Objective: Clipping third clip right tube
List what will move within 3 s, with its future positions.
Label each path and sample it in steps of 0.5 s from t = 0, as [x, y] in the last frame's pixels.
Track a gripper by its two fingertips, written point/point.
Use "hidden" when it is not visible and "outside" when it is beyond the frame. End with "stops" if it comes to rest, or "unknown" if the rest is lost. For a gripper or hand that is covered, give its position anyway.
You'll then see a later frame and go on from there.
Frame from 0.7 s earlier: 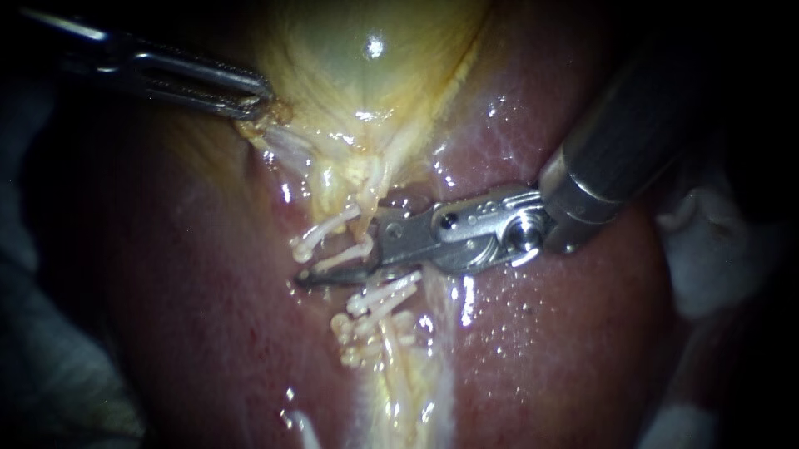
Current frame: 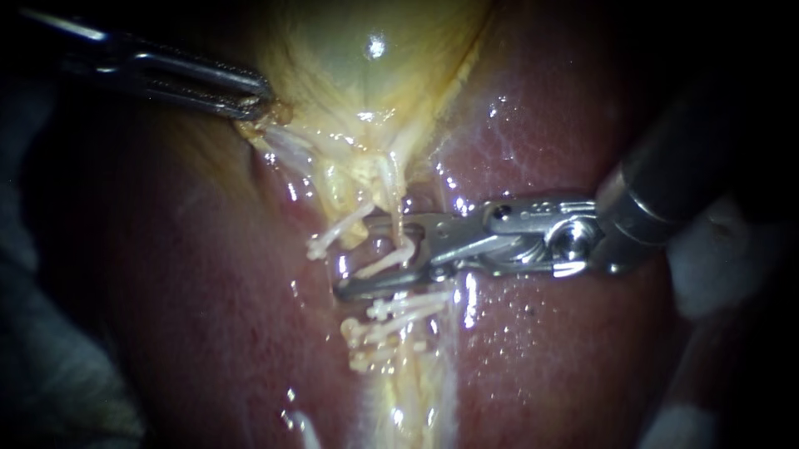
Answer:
white surgical clip: [385, 253] [399, 255] [389, 255] [385, 235] [383, 210] [379, 212] [378, 216]
right gripper: [337, 293]/[357, 226] [354, 296]/[362, 234] [348, 287]/[345, 240] [342, 258]/[340, 225] [341, 230]/[336, 203] [336, 226]/[333, 209] [333, 226]/[333, 216]

